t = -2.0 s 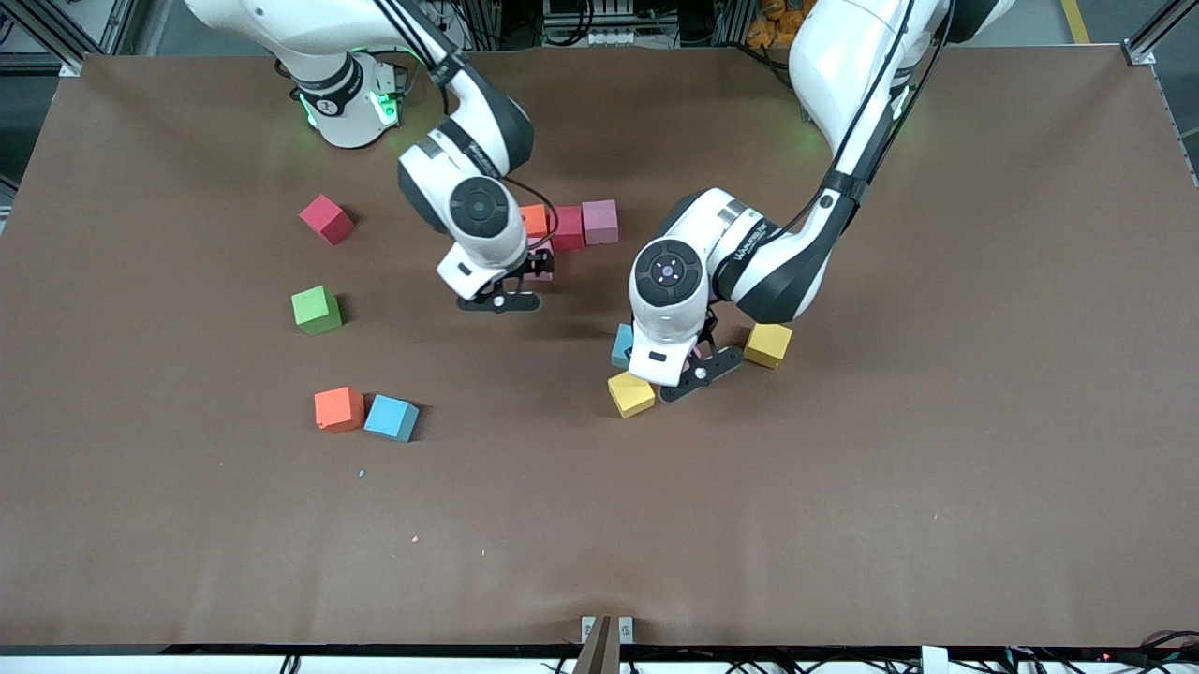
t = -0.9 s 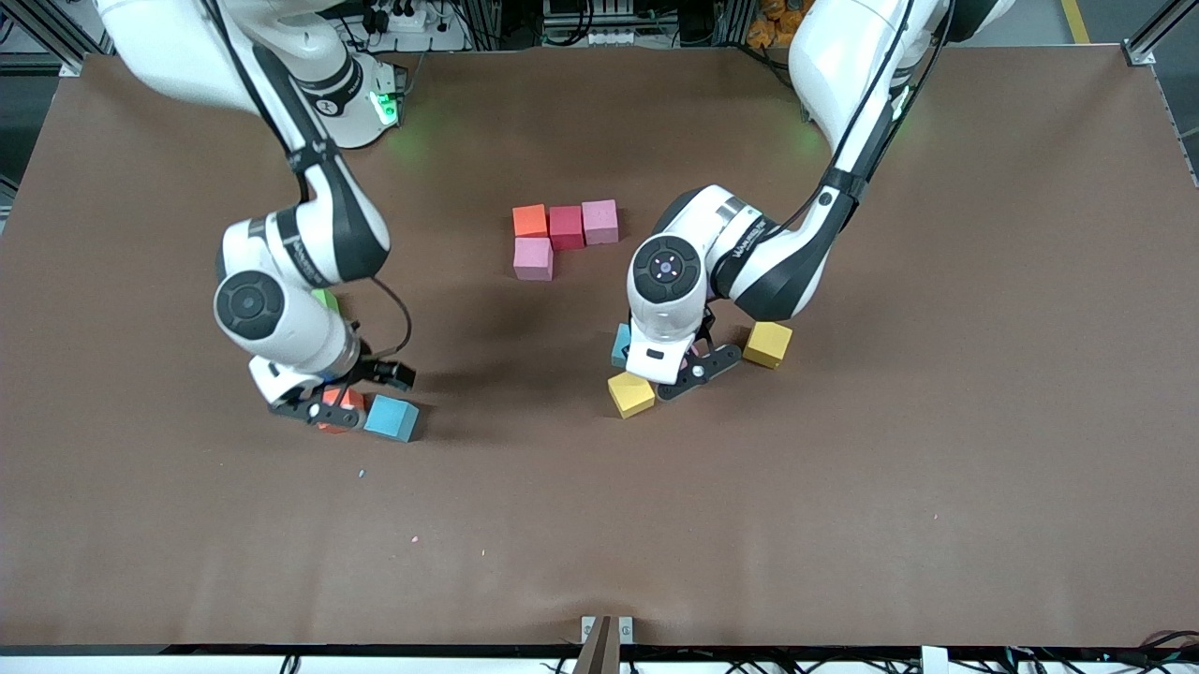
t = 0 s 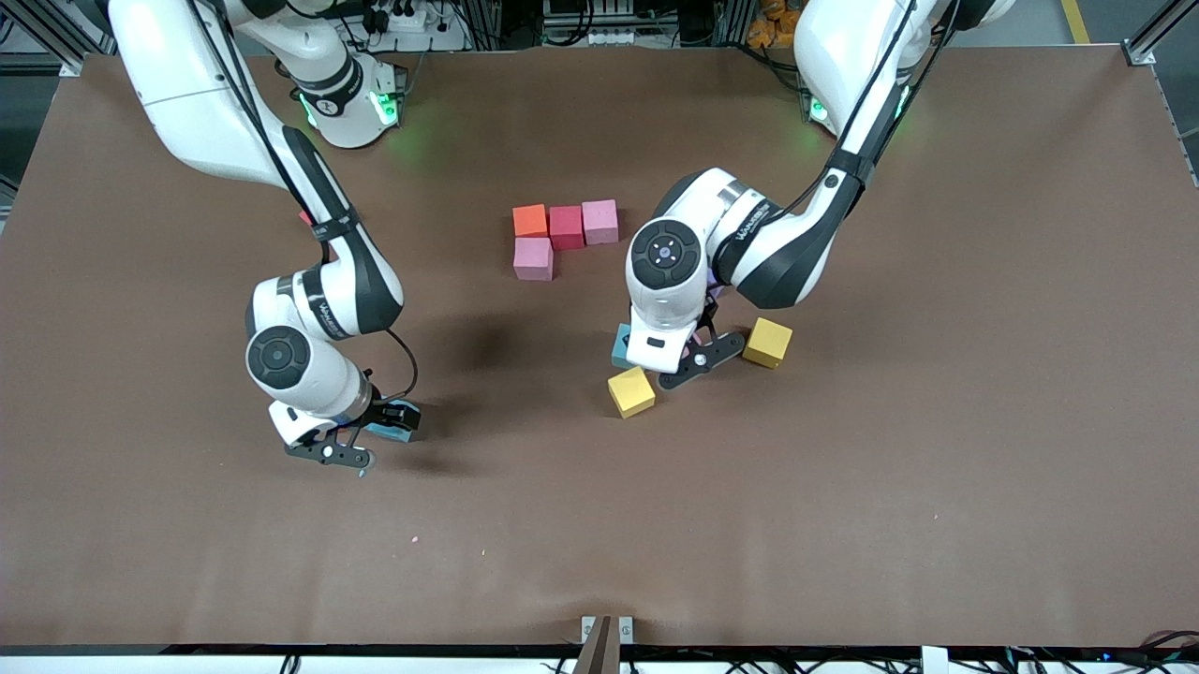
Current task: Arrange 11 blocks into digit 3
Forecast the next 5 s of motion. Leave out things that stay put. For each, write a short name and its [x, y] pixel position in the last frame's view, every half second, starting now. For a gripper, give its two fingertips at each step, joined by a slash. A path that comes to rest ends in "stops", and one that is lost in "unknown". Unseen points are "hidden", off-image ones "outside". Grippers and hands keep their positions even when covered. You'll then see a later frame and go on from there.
blue block: [390, 417] [393, 416] [396, 414] [441, 391] [500, 359] [532, 330] [536, 301] [536, 297] stops
robot's right gripper: [356, 418]/[406, 427] [363, 425]/[395, 429] [370, 423]/[397, 427] [406, 395]/[435, 398] [483, 359]/[512, 360] [508, 330]/[536, 329] [507, 312]/[534, 310] [511, 310]/[538, 309] [515, 306]/[541, 303] stops

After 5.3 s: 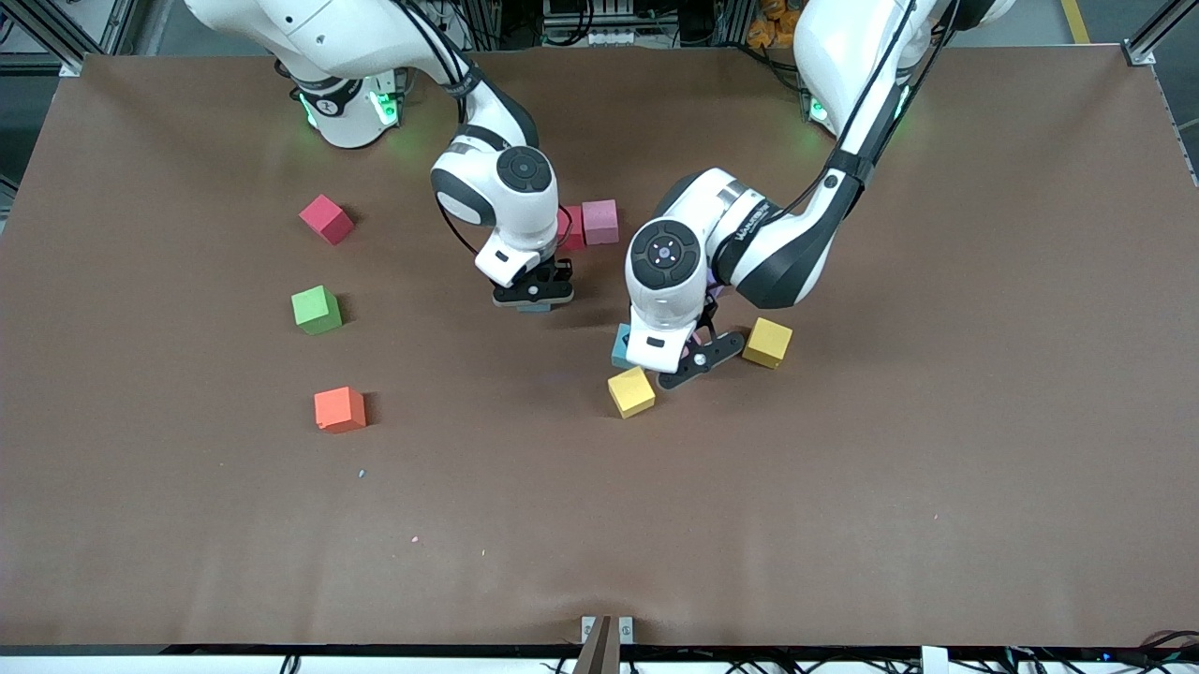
pink block: [688, 337] [688, 337] [688, 337] [688, 337] [688, 337] hidden hidden [614, 333] [592, 327] [586, 316] [581, 304]
robot's left gripper: [657, 348]/[687, 331] [657, 348]/[687, 331] [657, 349]/[687, 331] [657, 349]/[688, 331] [656, 348]/[686, 329] [649, 343]/[674, 319] [629, 340]/[643, 310] [609, 344]/[613, 312] [589, 339]/[589, 308] [577, 323]/[576, 292] [579, 317]/[577, 287]
robot's right gripper: [519, 298]/[545, 296] [519, 297]/[545, 295] [520, 296]/[546, 293] [520, 296]/[546, 293] [502, 301]/[550, 298] [454, 336]/[505, 338] [351, 375]/[405, 375] [299, 394]/[354, 387] [293, 411]/[347, 405] [304, 416]/[356, 410] [306, 422]/[358, 414]

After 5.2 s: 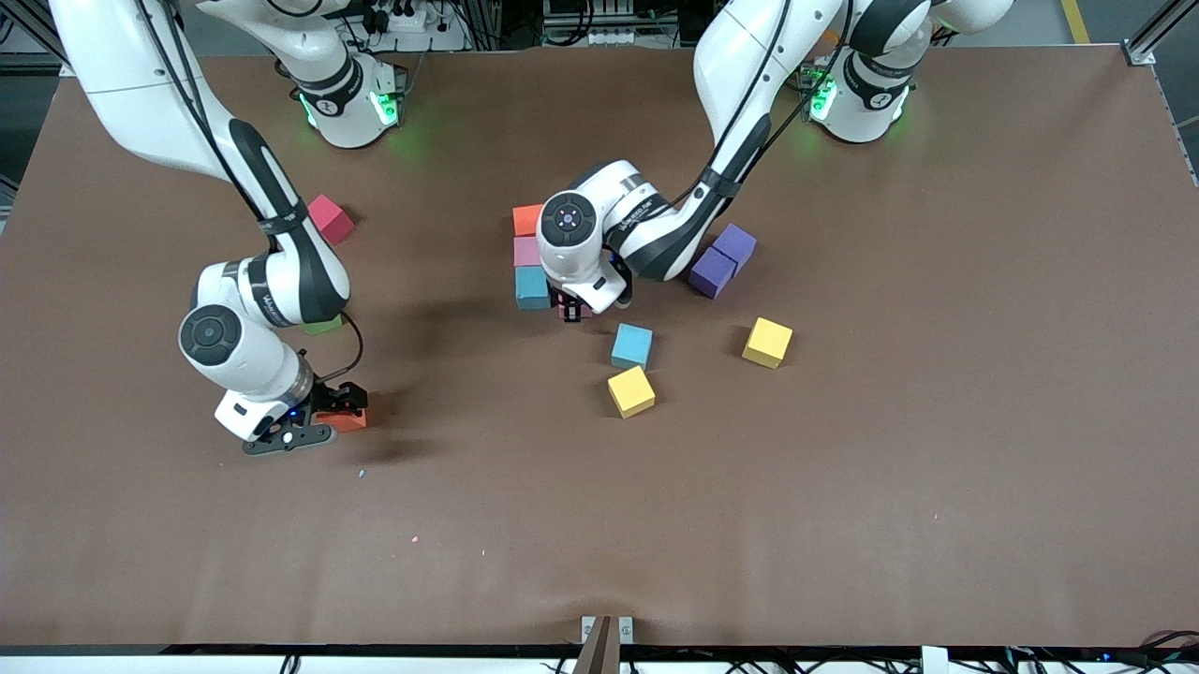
orange block: [341, 410] [339, 414] [337, 417] [364, 413] [394, 409] [428, 400] [459, 384] [485, 370] [501, 359] [515, 345] [526, 333]
robot's left gripper: [575, 312]/[574, 283] [570, 307]/[569, 278] [569, 308]/[568, 279] [565, 305]/[565, 276] [565, 305]/[565, 276] [566, 312]/[565, 267] [563, 315]/[563, 270] [600, 324]/[602, 274] [634, 349]/[640, 297] [635, 345]/[650, 296] [642, 352]/[662, 306]
robot's right gripper: [304, 423]/[355, 413] [305, 423]/[351, 414] [318, 428]/[349, 422] [345, 429]/[375, 423] [375, 420]/[405, 415] [412, 408]/[442, 403] [449, 392]/[479, 387] [471, 378]/[501, 372] [483, 363]/[514, 361] [503, 350]/[533, 350] [509, 340]/[538, 340]

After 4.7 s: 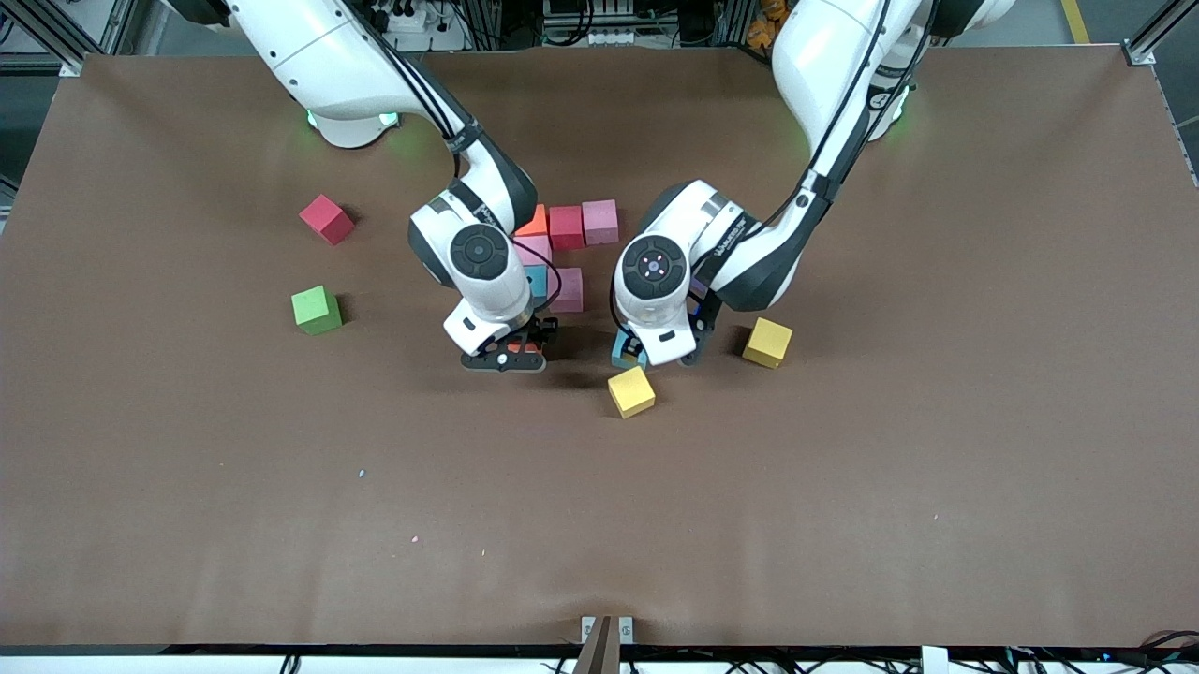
robot's left gripper: [637, 347]/[657, 300] [642, 361]/[664, 316] [633, 373]/[656, 330] [626, 375]/[650, 333] [627, 380]/[650, 337] [611, 365]/[633, 322] [608, 357]/[631, 316] [614, 363]/[637, 321] [621, 364]/[643, 322] stops
robot's right gripper: [507, 346]/[537, 346] [512, 337]/[541, 338] [512, 332]/[541, 334] [513, 330]/[542, 333] [516, 328]/[545, 330] [510, 328]/[545, 331] [482, 350]/[530, 358] [405, 376]/[455, 389] [297, 342]/[352, 349] [270, 309]/[324, 306] [279, 308]/[328, 301]

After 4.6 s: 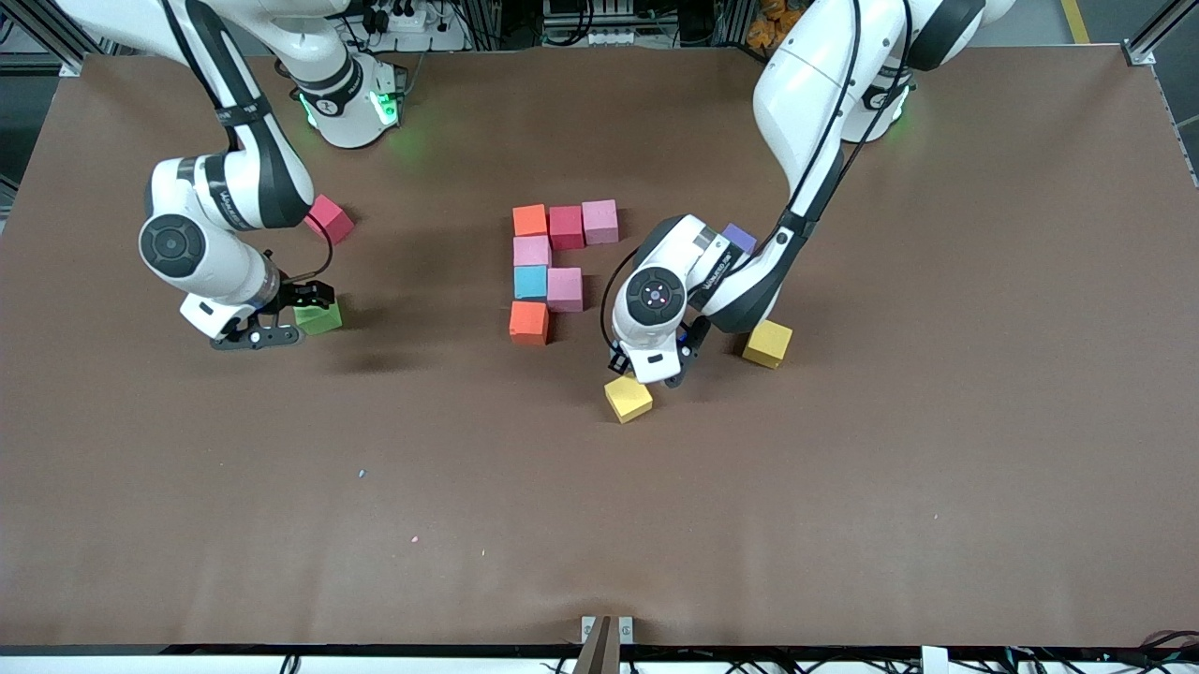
green block: [317, 309] [317, 309] [318, 311] [322, 323] [358, 347] [434, 368] [465, 371] [490, 372] [514, 373] [521, 371] [528, 369]
blue block: hidden hidden hidden [639, 337] hidden [603, 303] [601, 299] [599, 293] stops
robot's left gripper: [624, 360]/[641, 327] [625, 358]/[640, 330] [627, 354]/[640, 329] [634, 342]/[641, 315] [621, 325]/[620, 296] [602, 312]/[600, 284] [598, 306]/[597, 279] [594, 301]/[592, 274] stops
robot's right gripper: [271, 309]/[323, 304] [282, 309]/[330, 302] [292, 315]/[336, 307] [304, 329]/[335, 321] [331, 347]/[364, 343] [417, 367]/[450, 368] [467, 368]/[498, 370] [489, 373]/[520, 375] [497, 369]/[529, 370] [506, 366]/[537, 366] [511, 365]/[542, 364]

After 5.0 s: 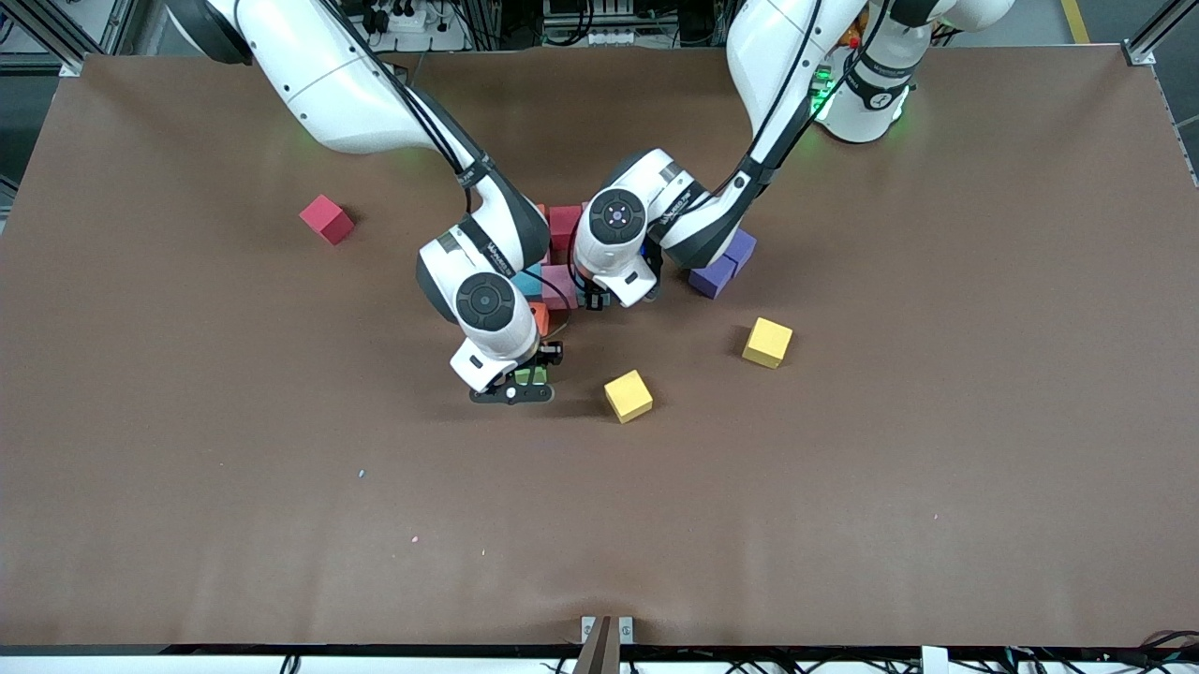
robot's left gripper: [592, 296]/[593, 269] [591, 296]/[592, 269] [591, 305]/[593, 259] [588, 305]/[590, 258] [627, 328]/[628, 277] [652, 363]/[650, 313] [667, 401]/[652, 351] [657, 410]/[640, 362] [645, 407]/[628, 361] [632, 402]/[616, 357] [630, 399]/[619, 370]
robot's right gripper: [511, 365]/[542, 364] [515, 361]/[545, 360] [510, 356]/[541, 355] [505, 354]/[545, 354] [489, 366]/[540, 369] [411, 358]/[468, 368] [266, 326]/[331, 340] [93, 280]/[170, 287] [59, 256]/[140, 255] [67, 256]/[147, 249] [97, 260]/[174, 249]

